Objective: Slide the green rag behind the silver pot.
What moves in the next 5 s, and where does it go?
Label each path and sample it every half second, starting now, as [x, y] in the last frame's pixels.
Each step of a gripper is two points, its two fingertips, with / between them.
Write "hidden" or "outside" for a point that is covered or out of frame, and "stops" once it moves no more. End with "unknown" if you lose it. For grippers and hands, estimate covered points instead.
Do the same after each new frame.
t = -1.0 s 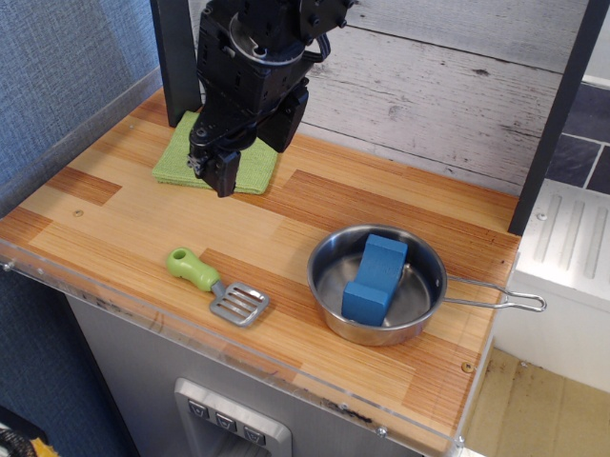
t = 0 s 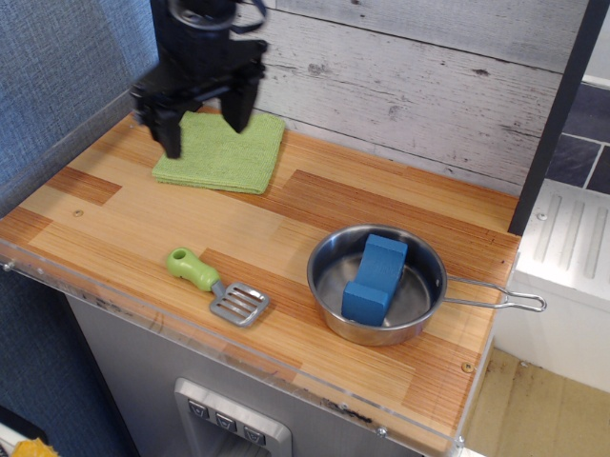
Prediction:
green rag: [221, 151] [221, 151] [221, 151] [221, 151] [219, 150] [223, 154] [269, 168] [360, 190] [415, 211] stops
black robot gripper: [173, 157]/[238, 131] [152, 129]/[219, 116] [155, 130]/[220, 128] [174, 149]/[236, 146] [179, 158]/[237, 152] [183, 163]/[241, 156] [228, 171]/[287, 168] [315, 190]/[377, 193] [368, 208]/[433, 219] [362, 187]/[431, 192] [358, 151]/[432, 150]

